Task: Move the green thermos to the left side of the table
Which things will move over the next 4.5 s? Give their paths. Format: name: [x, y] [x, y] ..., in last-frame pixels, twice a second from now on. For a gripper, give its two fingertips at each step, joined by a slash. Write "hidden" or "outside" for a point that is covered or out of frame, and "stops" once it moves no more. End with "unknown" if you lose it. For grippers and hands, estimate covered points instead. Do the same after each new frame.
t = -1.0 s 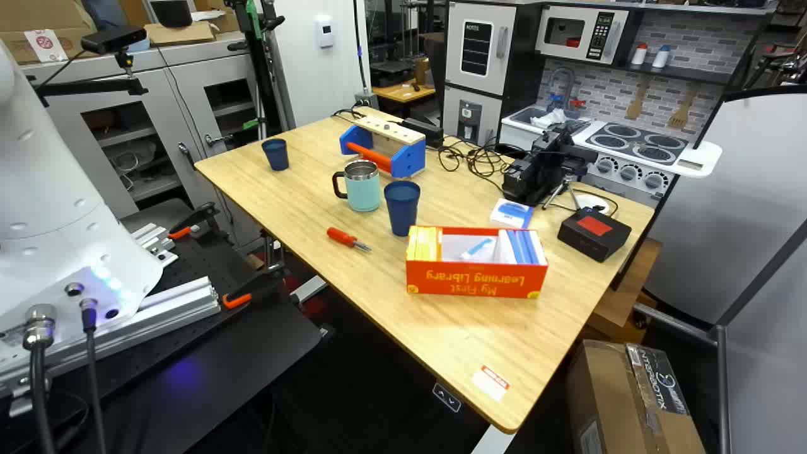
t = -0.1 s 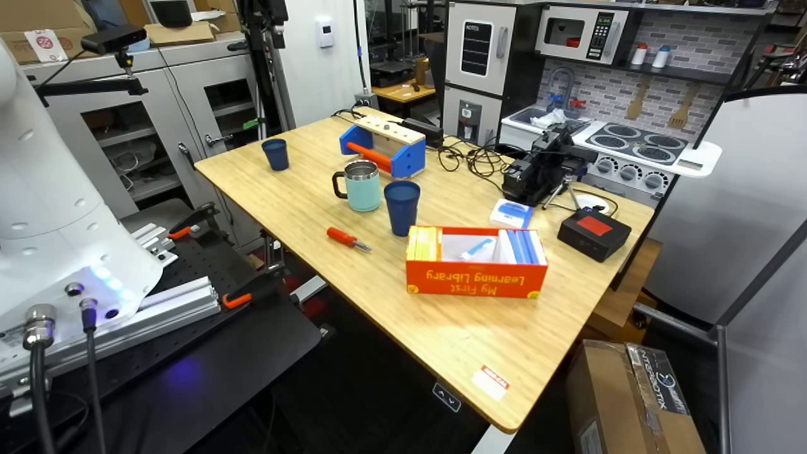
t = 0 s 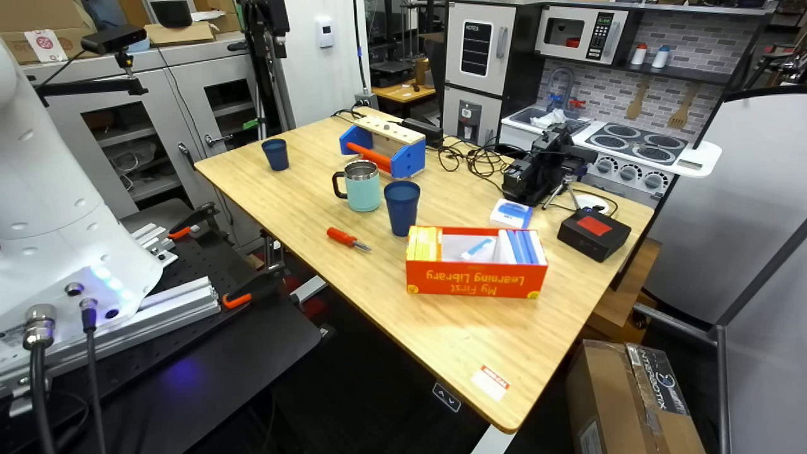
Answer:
mint green thermos mug: [359, 185] [359, 185] [359, 185] [359, 185] [359, 185] [359, 185] [359, 185] [362, 185] [356, 181] [339, 166]
gripper: [282, 55]/[263, 54] [284, 102]/[279, 91] [291, 136]/[297, 120] [298, 142]/[304, 125] [312, 158]/[318, 142] [327, 174]/[335, 156] [339, 184]/[348, 168] [342, 181]/[346, 175] [336, 177]/[339, 173] [319, 162]/[319, 159]

